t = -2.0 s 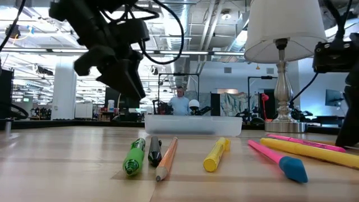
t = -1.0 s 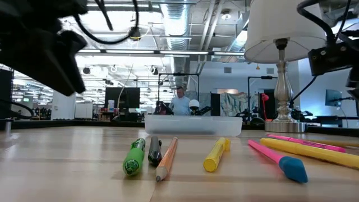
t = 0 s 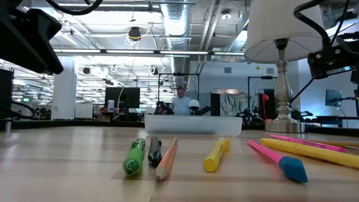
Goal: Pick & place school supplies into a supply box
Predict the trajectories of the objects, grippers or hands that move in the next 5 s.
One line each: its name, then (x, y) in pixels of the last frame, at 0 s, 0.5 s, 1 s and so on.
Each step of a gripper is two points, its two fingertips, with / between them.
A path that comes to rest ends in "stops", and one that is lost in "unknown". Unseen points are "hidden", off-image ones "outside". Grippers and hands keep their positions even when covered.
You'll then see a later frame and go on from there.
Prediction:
yellow wooden pencil: (343, 144) (343, 144) (343, 144) (343, 144) (339, 139) (329, 127) (304, 116) (258, 107) (212, 97) (199, 94) hidden
robot's left gripper: (61, 71)/(46, 71) (72, 64)/(57, 67) (73, 65)/(59, 70) (73, 64)/(59, 69) (73, 64)/(60, 68) (74, 63)/(61, 68) (75, 63)/(62, 67) (75, 63)/(62, 67) (70, 67)/(57, 70) stops
robot's right gripper: outside outside (357, 156)/(357, 155) (350, 151)/(350, 151) (335, 144)/(335, 144) (335, 138)/(335, 138) (313, 109)/(313, 109) (237, 100)/(237, 100) (198, 93)/(198, 93) (192, 91)/(192, 91) (194, 111)/(195, 110)

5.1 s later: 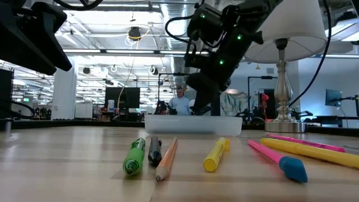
green pen: (135, 157) (135, 157) (135, 157) (135, 157) (136, 156) (145, 156) (144, 156) (139, 152) (108, 149) (63, 146) (31, 144)
black pen: (155, 151) (155, 151) (155, 151) (155, 151) (156, 151) (160, 149) (157, 148) (173, 147) (178, 148) stops
orange pencil: (167, 159) (167, 159) (167, 159) (167, 159) (169, 159) (180, 159) (180, 159) (200, 159) (204, 159) stops
yellow highlighter: (217, 154) (217, 154) (217, 154) (217, 154) (217, 154) (217, 154) (217, 154) (226, 155) (230, 155) stops
robot's left gripper: (69, 69)/(55, 73) (77, 61)/(64, 65) (114, 86)/(86, 96) (148, 126)/(121, 137) (146, 139)/(119, 148) (151, 149)/(127, 158) (134, 165)/(111, 174) (110, 179)/(105, 181) (75, 186)/(68, 188) (16, 166)/(7, 167) (2, 167)/outside
robot's right gripper: (193, 110)/(195, 109) (194, 84)/(195, 83) (225, 43)/(225, 44) outside outside outside outside outside outside outside outside

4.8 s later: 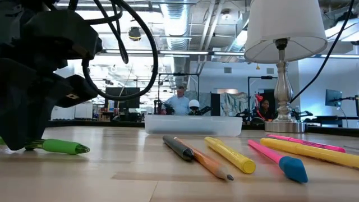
green pen: (34, 144) (27, 144) (39, 120) (94, 92) (151, 91) (178, 95) (185, 105) (188, 111) hidden hidden hidden
robot's left gripper: (9, 166)/(1, 167) (12, 164)/(4, 166) (44, 125)/(39, 127) (95, 95)/(92, 97) (152, 92)/(151, 94) (182, 96)/(182, 96) (185, 96)/(185, 96) (185, 95)/(186, 96) (171, 89)/(170, 91) (110, 101)/(104, 106) (110, 89)/(103, 94)
robot's right gripper: outside outside outside outside (243, 11)/(242, 12) (246, 9)/(246, 10) (247, 8)/(247, 9) (247, 8)/(247, 9) (251, 11)/(250, 13) (273, 70)/(274, 71) (282, 95)/(285, 96)

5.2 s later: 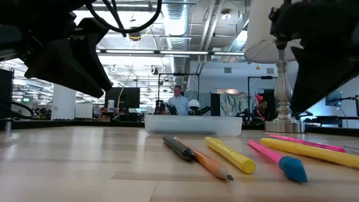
pink highlighter: (306, 144) (306, 144) (306, 144) (306, 144) (306, 144) (313, 144) (314, 143) (306, 142) (301, 140) (300, 134) (270, 106)
robot's left gripper: (109, 89)/(102, 95) (109, 90)/(102, 95) (106, 92)/(99, 97) (104, 93)/(96, 98) (101, 94)/(94, 98) (101, 94)/(94, 98) (101, 94)/(94, 98) (98, 99)/(90, 104) (106, 103)/(100, 108) stops
robot's right gripper: (293, 111)/(295, 111) (293, 116)/(296, 116) (290, 125)/(296, 126) (290, 129)/(297, 128) (287, 134)/(296, 133) (296, 147)/(304, 145) (289, 145)/(295, 143) (286, 147)/(287, 146) (282, 147)/(282, 146) (283, 134)/(284, 134) (262, 108)/(262, 108)

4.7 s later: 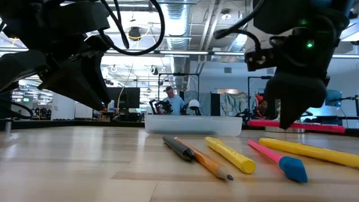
orange pencil: (204, 159) (204, 159) (204, 159) (204, 159) (204, 159) (204, 159) (204, 159) (204, 159) (204, 159) (210, 159) (217, 159)
pink highlighter: (296, 126) (252, 92) (218, 96) (198, 108) (192, 113) hidden hidden hidden hidden hidden hidden
robot's left gripper: (108, 103)/(103, 108) (110, 99)/(105, 105) (113, 100)/(109, 105) (101, 105)/(97, 110) (101, 105)/(98, 110) (129, 95)/(124, 100) (163, 111)/(154, 118) (181, 121)/(170, 128) (179, 122)/(168, 126) (179, 128)/(171, 132) (182, 144)/(175, 148)
robot's right gripper: (282, 127)/(283, 126) (242, 92)/(242, 91) (200, 95)/(201, 94) (195, 106)/(196, 105) (191, 106)/(193, 105) (192, 74)/(193, 72) (241, 35)/(240, 34) outside outside outside outside

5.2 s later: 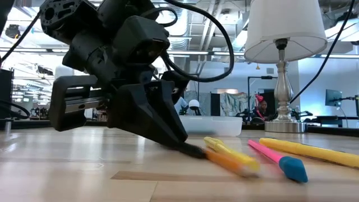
black pen: (179, 147) (169, 145) (158, 144) (156, 144) (156, 144) (154, 144) (153, 144) (149, 142) (142, 139) (134, 135) (139, 125)
orange pencil: (219, 159) (249, 156) stops
yellow highlighter: (232, 155) (256, 152) stops
pink pencil with blue eraser: (279, 160) (312, 157) (317, 157) stops
robot's left gripper: (176, 151)/(170, 154) (156, 168)/(149, 172) (125, 163)/(119, 166) (127, 161)/(120, 164) (137, 157)/(125, 162) (146, 152)/(133, 157) (142, 155)/(133, 158) (129, 161)/(127, 162) (131, 157)/(129, 158) (128, 138)/(127, 139) (132, 129)/(131, 130)
robot's right gripper: outside outside outside outside outside outside (261, 4)/(261, 5) stops

